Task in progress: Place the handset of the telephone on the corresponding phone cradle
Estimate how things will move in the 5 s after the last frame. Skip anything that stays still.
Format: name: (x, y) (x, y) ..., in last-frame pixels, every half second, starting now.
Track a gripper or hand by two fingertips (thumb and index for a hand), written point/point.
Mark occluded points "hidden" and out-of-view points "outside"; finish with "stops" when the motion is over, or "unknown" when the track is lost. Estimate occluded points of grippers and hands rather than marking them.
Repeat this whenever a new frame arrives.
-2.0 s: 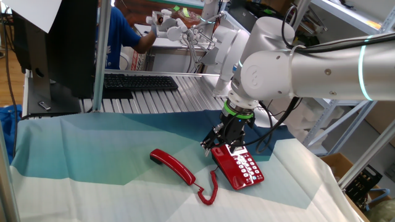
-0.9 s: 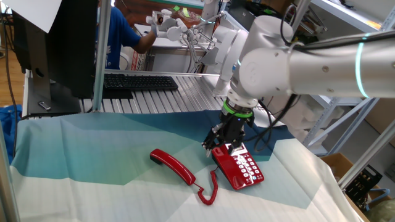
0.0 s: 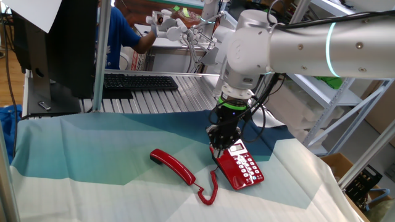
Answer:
robot gripper: (214, 156)/(218, 157) (214, 157)/(218, 157) (214, 156)/(218, 157) (214, 156)/(218, 157) (215, 156)/(218, 157) (215, 157)/(218, 157) (208, 156)/(212, 156) (200, 153)/(203, 153) (198, 152)/(201, 151) (196, 150)/(198, 149) (195, 150)/(197, 149)
operator's gloved hand: (154, 25)/(151, 21) (154, 25)/(151, 21) (154, 25)/(151, 21) (154, 25)/(151, 21) (154, 25)/(151, 21) (154, 25)/(151, 21) (150, 24)/(147, 20) (145, 23)/(142, 19) (144, 24)/(141, 20) stops

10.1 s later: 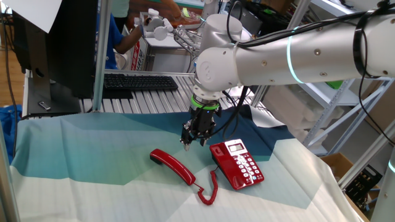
robot gripper: (187, 150)/(202, 146) (187, 150)/(203, 146) (188, 150)/(203, 146) (188, 150)/(203, 147) (188, 150)/(203, 147) (189, 150)/(201, 148) (188, 149)/(199, 148) (175, 145)/(186, 144) (167, 139)/(179, 139) (165, 140)/(176, 139) (165, 145)/(176, 144)
operator's gloved hand: (143, 25)/(139, 21) (143, 25)/(140, 21) (146, 25)/(143, 21) (153, 30)/(150, 27) (160, 36)/(157, 32) (159, 35)/(157, 31) (158, 34)/(156, 30) (150, 31)/(148, 28) (145, 28)/(143, 25) (144, 30)/(141, 27) (145, 35)/(142, 31)

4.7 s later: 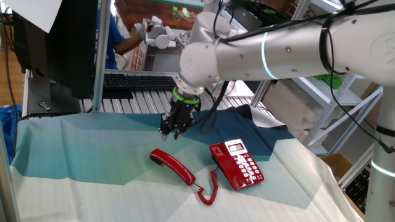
robot gripper: (164, 141)/(176, 139) (165, 147)/(176, 146) (167, 148)/(178, 147) (167, 148)/(178, 147) (167, 148)/(179, 147) (167, 149)/(180, 147) (166, 149)/(178, 147) (165, 151)/(177, 148) (163, 153)/(179, 149) (160, 155)/(182, 149) (160, 160)/(182, 154)
operator's gloved hand: (144, 31)/(141, 27) (145, 36)/(143, 32) (146, 34)/(143, 31) (148, 24)/(146, 21) (152, 16)/(149, 12) (153, 14)/(151, 10) (152, 15)/(150, 10) (151, 16)/(149, 11) (151, 17)/(149, 13) (152, 19)/(149, 15) (152, 23)/(149, 19)

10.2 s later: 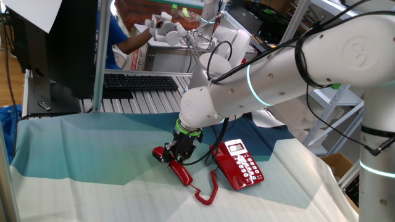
red telephone handset: (173, 165) (173, 165) (173, 161) (174, 160) (175, 159) (177, 158) (179, 158) (181, 157) (182, 158) (182, 160) (180, 164)
robot gripper: (167, 166)/(180, 163) (167, 166)/(180, 163) (167, 162)/(180, 159) (168, 161)/(181, 158) (169, 161)/(182, 157) (170, 160)/(183, 156) (172, 159)/(186, 156) (174, 159)/(188, 155) (174, 160)/(189, 156) (175, 162)/(189, 158) (173, 166)/(187, 162)
operator's gloved hand: (153, 28)/(151, 23) (153, 28)/(151, 23) (153, 25)/(151, 20) (154, 24)/(151, 19) (155, 23)/(152, 18) (156, 22)/(153, 17) (157, 21)/(154, 17) (158, 21)/(156, 17) (159, 21)/(156, 17) (158, 22)/(156, 18) (158, 26)/(155, 21)

